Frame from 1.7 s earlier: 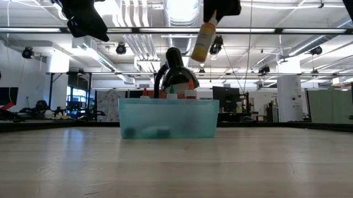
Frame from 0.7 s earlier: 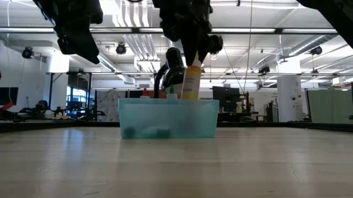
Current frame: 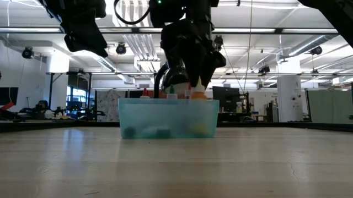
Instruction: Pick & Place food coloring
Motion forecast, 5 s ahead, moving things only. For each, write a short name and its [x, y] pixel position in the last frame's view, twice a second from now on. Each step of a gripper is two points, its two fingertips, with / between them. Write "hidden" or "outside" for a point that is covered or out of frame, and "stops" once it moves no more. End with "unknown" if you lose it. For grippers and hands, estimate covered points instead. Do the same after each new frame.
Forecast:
small orange-yellow food coloring bottle: hidden hidden hidden hidden hidden hidden hidden hidden hidden [232, 60] [203, 69]
robot's right gripper: [197, 86]/[204, 90] [197, 67]/[206, 73] [285, 38]/[276, 46] outside outside outside outside outside outside [270, 48]/[270, 50] [213, 57]/[215, 58]

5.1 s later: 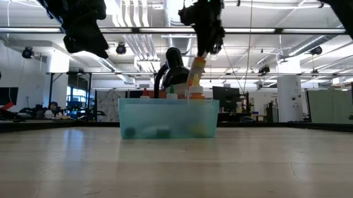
small orange-yellow food coloring bottle: [196, 71] [190, 83] [186, 80] [186, 89] hidden hidden hidden hidden hidden hidden hidden
robot's right gripper: [205, 56]/[207, 57] [195, 68]/[197, 68] [193, 65]/[194, 66] [193, 72]/[195, 73] [197, 86]/[198, 86] [192, 92]/[195, 93] [190, 95]/[193, 96] [188, 93]/[192, 94] [188, 57]/[191, 61] [259, 47]/[260, 51] [261, 15]/[258, 29]

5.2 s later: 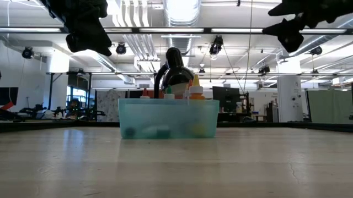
robot's left gripper: [111, 51]/[113, 45] [114, 49]/[115, 43] [114, 49]/[115, 43] [118, 44]/[119, 37] [125, 35]/[126, 28] [114, 9]/outside [94, 16]/[91, 6] [86, 27]/[82, 17] [90, 49]/[85, 41] [91, 59]/[87, 52] [91, 60]/[87, 53]
robot's right gripper: [266, 18]/[261, 33] [264, 27]/[259, 40] [271, 53]/[265, 65] [272, 55]/[266, 63] [279, 32]/[271, 43] [281, 33]/[273, 43] [281, 36]/[273, 46] stops

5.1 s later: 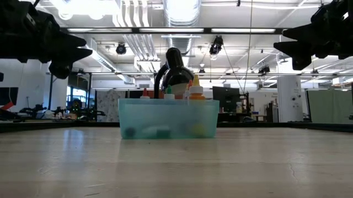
robot's left gripper: [91, 59]/[87, 52] [94, 57]/[92, 51] [94, 57]/[92, 51] [89, 54]/[84, 50] stops
robot's right gripper: [281, 37]/[273, 47] [281, 37]/[273, 47] [281, 37]/[273, 47] [281, 37]/[273, 47] [281, 37]/[273, 47] [281, 37]/[273, 47] [281, 37]/[273, 47] [280, 36]/[273, 45] [289, 38]/[277, 45] stops

